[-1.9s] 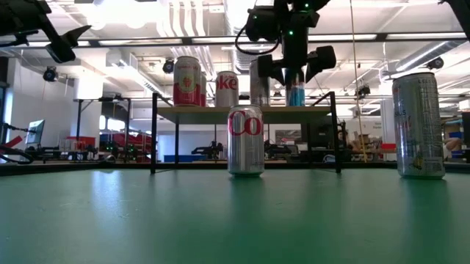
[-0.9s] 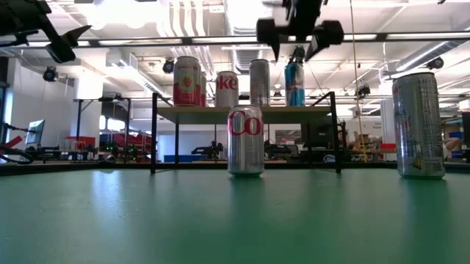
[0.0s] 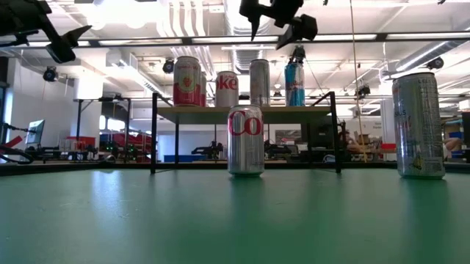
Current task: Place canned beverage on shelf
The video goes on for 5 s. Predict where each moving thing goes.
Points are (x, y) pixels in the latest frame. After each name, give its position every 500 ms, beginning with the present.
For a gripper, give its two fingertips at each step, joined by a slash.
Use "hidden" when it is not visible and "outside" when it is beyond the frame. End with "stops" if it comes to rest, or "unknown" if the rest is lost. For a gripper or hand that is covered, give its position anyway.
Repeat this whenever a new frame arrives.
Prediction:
robot's right gripper: (254, 38)/(278, 47) (255, 36)/(275, 50) (253, 48)/(274, 58) (249, 60)/(269, 66) (250, 61)/(270, 67) (249, 62)/(269, 68) (249, 65)/(269, 71) (249, 66)/(269, 72) (251, 68)/(266, 72) (249, 67)/(266, 72) (248, 65)/(263, 70)

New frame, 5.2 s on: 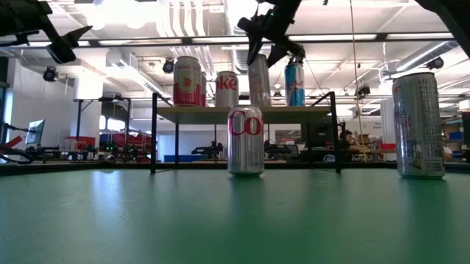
robot's right gripper: (250, 62)/(264, 68) (251, 64)/(264, 70) (251, 65)/(266, 71) (250, 64)/(271, 71) (249, 61)/(273, 67) (248, 68)/(269, 73) (249, 68)/(267, 71) (247, 67)/(264, 70) (248, 68)/(264, 71) (247, 67)/(268, 71) (251, 56)/(273, 61)

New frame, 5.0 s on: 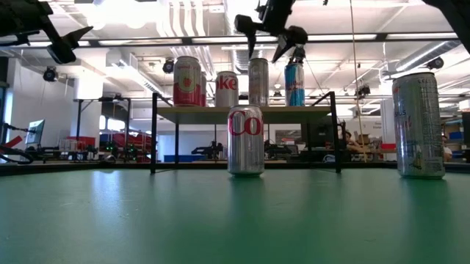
robot's right gripper: (251, 56)/(273, 61) (282, 30)/(309, 36) (322, 33)/(353, 41) outside/(317, 3) outside/(311, 2) outside (321, 11)/(348, 29) (353, 35)/(408, 40) (396, 56)/(460, 41) (390, 81)/(441, 69) (391, 94)/(441, 83)

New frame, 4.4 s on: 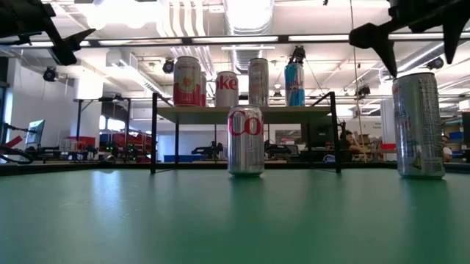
slim silver Celsius can: (419, 125) (419, 125) (419, 125) (384, 121) (348, 122) (300, 121) (283, 130) (281, 128) stops
robot's right gripper: (394, 80)/(448, 68) (391, 91)/(441, 80) (394, 105)/(442, 94) (370, 103)/(404, 100) (327, 98)/(356, 99) (283, 94)/(305, 97) (266, 99)/(286, 104) (261, 99)/(283, 103) (265, 93)/(299, 97) (342, 49)/(399, 56) outside

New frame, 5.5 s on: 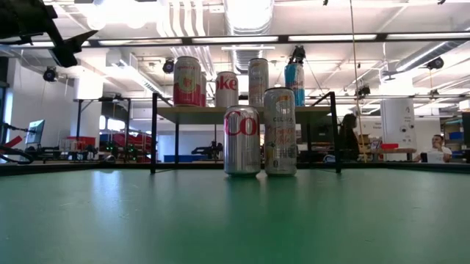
blue Red Bull can: hidden hidden hidden hidden (380, 99) (338, 115) (321, 130) (326, 133) (329, 135) stops
robot's right gripper: outside outside outside outside (385, 82)/(424, 78) (313, 104)/(338, 105) (298, 120)/(321, 121) (296, 122)/(322, 122) (303, 121)/(332, 121) (306, 109)/(351, 108) (307, 115)/(356, 116)

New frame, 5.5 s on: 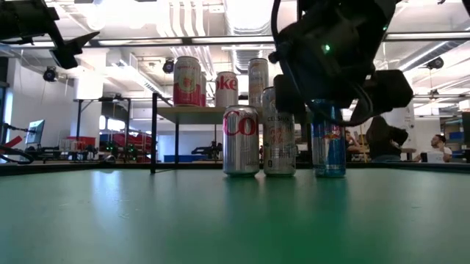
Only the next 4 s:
blue Red Bull can: (329, 136) (331, 135) (338, 102) (328, 72) (318, 51) (309, 64) (301, 77) stops
robot's right gripper: (302, 132)/(349, 132) (312, 132)/(339, 133) (323, 99)/(349, 101) (319, 41)/(339, 46) (307, 47)/(326, 49) (292, 64)/(311, 65) (290, 73)/(308, 73) stops

